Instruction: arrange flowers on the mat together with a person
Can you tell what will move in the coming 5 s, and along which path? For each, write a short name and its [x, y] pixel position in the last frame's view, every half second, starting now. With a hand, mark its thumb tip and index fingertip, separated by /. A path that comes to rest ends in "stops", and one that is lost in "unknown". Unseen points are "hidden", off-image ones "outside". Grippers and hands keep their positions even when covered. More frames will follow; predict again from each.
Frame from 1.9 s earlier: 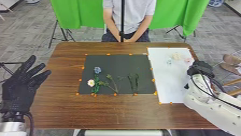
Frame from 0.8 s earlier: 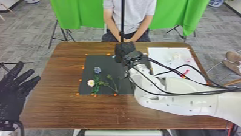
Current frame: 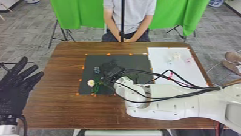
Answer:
left black-gloved robot hand: [43, 73]/[37, 67] [44, 73]/[38, 66] [45, 73]/[40, 66] [43, 75]/[38, 69] [42, 78]/[36, 71] [41, 77]/[35, 70] [41, 76]/[35, 69] [42, 77]/[37, 70] stops
right black-gloved robot hand: [105, 77]/[103, 76] [105, 80]/[102, 77] [107, 79]/[102, 75] [122, 69]/[118, 64] [138, 59]/[135, 52] [148, 58]/[147, 51] [149, 63]/[148, 57] [148, 69]/[146, 63] [150, 67]/[148, 61] [151, 65]/[150, 59] [152, 64]/[151, 57]
human hand on the left: [124, 39]/[125, 42] [124, 39]/[125, 42] [124, 39]/[125, 42] [125, 39]/[126, 42] [125, 40]/[127, 43] [126, 40]/[127, 43] [127, 39]/[128, 42] [144, 33]/[146, 37] [160, 48]/[164, 51] [149, 57]/[151, 59] [132, 63]/[131, 64]

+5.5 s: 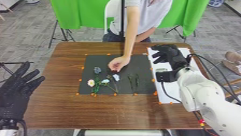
left black-gloved robot hand: [44, 78]/[38, 71] [44, 78]/[38, 71] [44, 78]/[39, 71] [45, 78]/[40, 71] [47, 77]/[41, 70] [48, 76]/[42, 69] stops
right black-gloved robot hand: [154, 63]/[152, 56] [162, 61]/[162, 54] [178, 60]/[173, 53] [189, 60]/[183, 56] [191, 62]/[187, 58] [189, 63]/[185, 60] [185, 63]/[181, 62] [188, 63]/[185, 61] [188, 63]/[185, 62] [179, 61]/[175, 59] [170, 59]/[166, 56]
human hand on the left: [114, 69]/[111, 70] [134, 45]/[134, 47] [129, 38]/[129, 41] [123, 39]/[123, 42] [125, 38]/[125, 42] stops

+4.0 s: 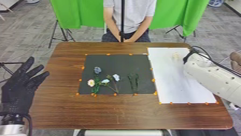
pink flower: hidden hidden hidden [157, 57] [139, 64] [135, 70] [134, 71] [133, 73] stops
right black-gloved robot hand: [188, 63]/[185, 62] [179, 61]/[175, 59] [170, 59]/[166, 56] [158, 58]/[155, 56] [141, 65]/[137, 63] [137, 70]/[134, 68] [136, 71]/[133, 68] [136, 71]/[130, 69] [135, 65]/[126, 62] [144, 67]/[138, 63] [152, 69]/[149, 64]
human hand on the left: [124, 40]/[125, 43] [124, 40]/[125, 43] [124, 40]/[125, 43] [124, 40]/[125, 43] [124, 40]/[125, 43] [124, 40]/[125, 43] [124, 40]/[125, 43] [124, 40]/[125, 43] [124, 40]/[125, 43] [142, 45]/[144, 46] [160, 51]/[164, 50]

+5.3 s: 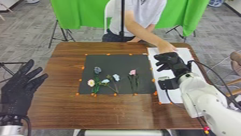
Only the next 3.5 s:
right black-gloved robot hand: [157, 70]/[156, 64] [156, 69]/[154, 62] [154, 67]/[153, 60] stops
human hand on the left: [171, 55]/[176, 53] [159, 65]/[159, 65] [146, 76]/[142, 77] [144, 22]/[148, 24] [128, 37]/[130, 40] [125, 39]/[126, 42] stops

